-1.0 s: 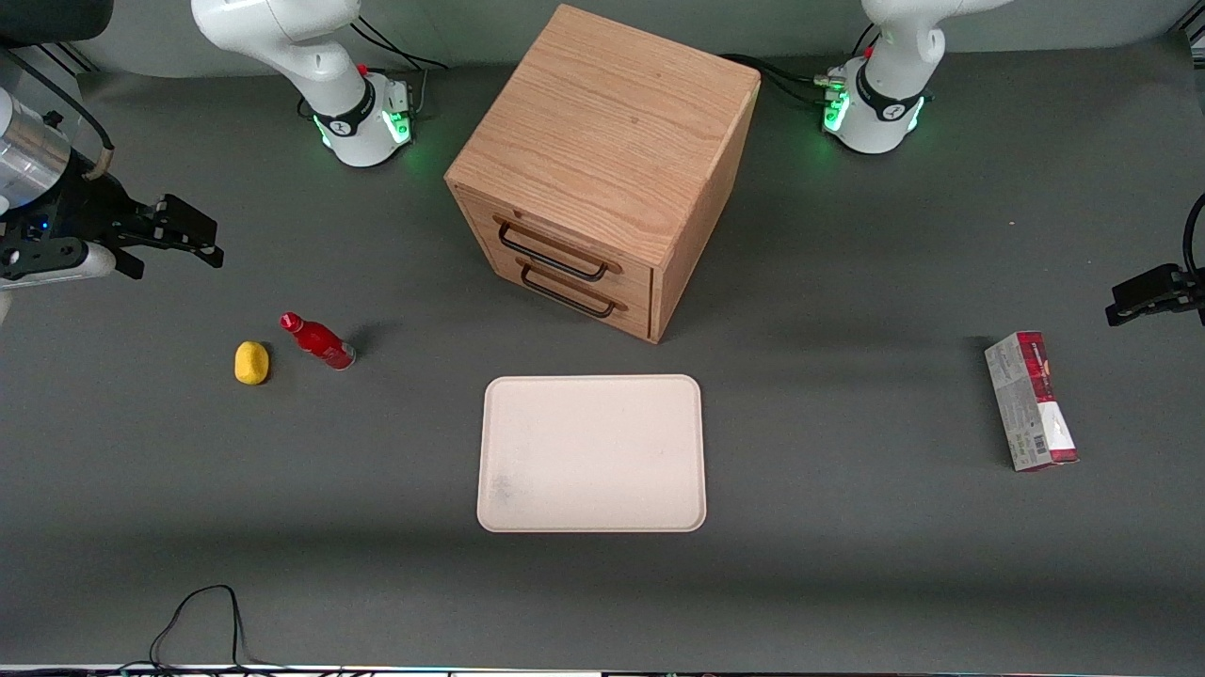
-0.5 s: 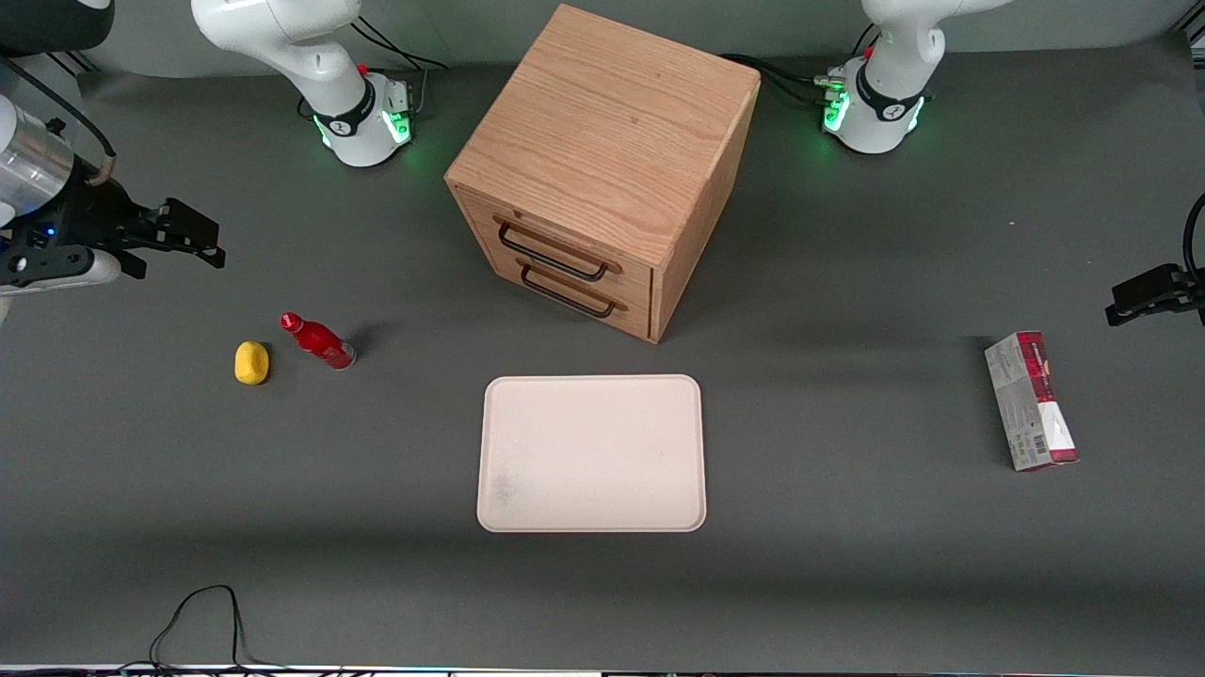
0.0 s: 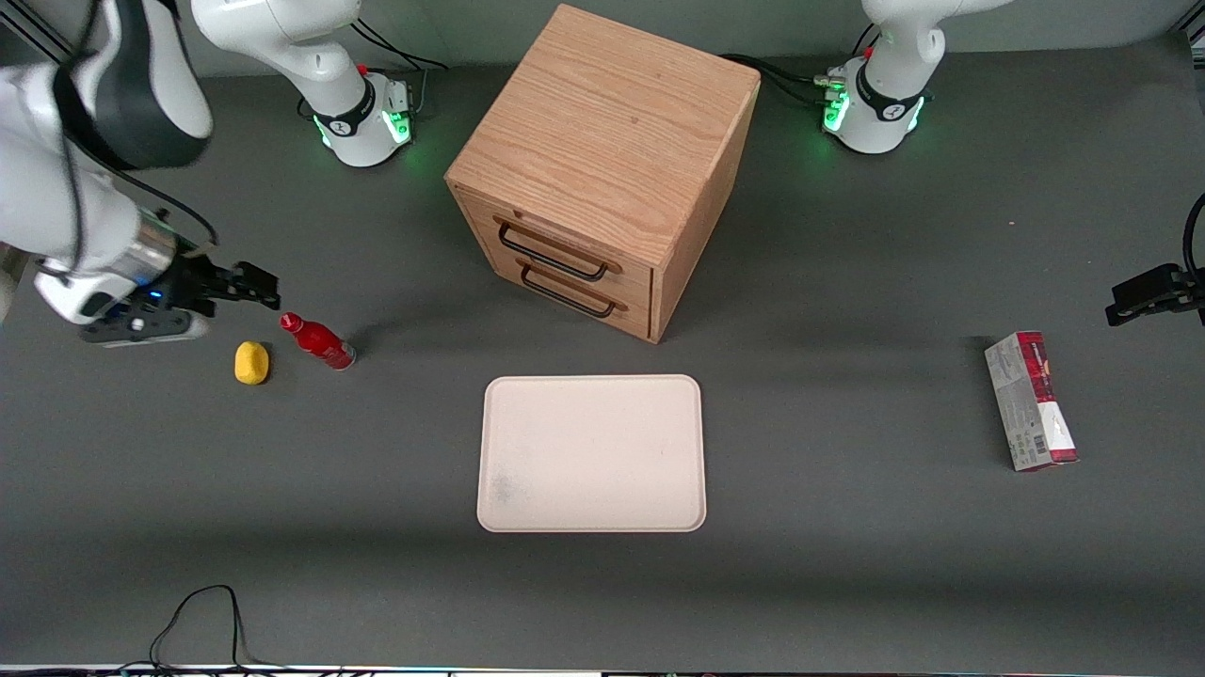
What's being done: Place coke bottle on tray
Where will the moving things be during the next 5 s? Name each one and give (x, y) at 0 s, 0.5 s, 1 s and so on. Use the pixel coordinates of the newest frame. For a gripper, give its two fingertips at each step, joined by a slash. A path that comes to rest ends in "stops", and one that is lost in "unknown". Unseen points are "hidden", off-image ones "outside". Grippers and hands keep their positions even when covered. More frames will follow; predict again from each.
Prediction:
red coke bottle: (320, 342) (320, 342) (319, 343) (314, 345) (288, 334) (263, 333) (380, 407) (483, 474) (510, 486) stops
left black gripper: (277, 305)/(275, 280) (335, 320)/(335, 297) (324, 327)/(324, 305) (306, 330)/(306, 311) (276, 321)/(275, 301) (246, 317)/(244, 293) (361, 389)/(366, 365) (475, 459)/(483, 437) (510, 476)/(518, 457) (509, 477)/(519, 457) (483, 467)/(487, 441)

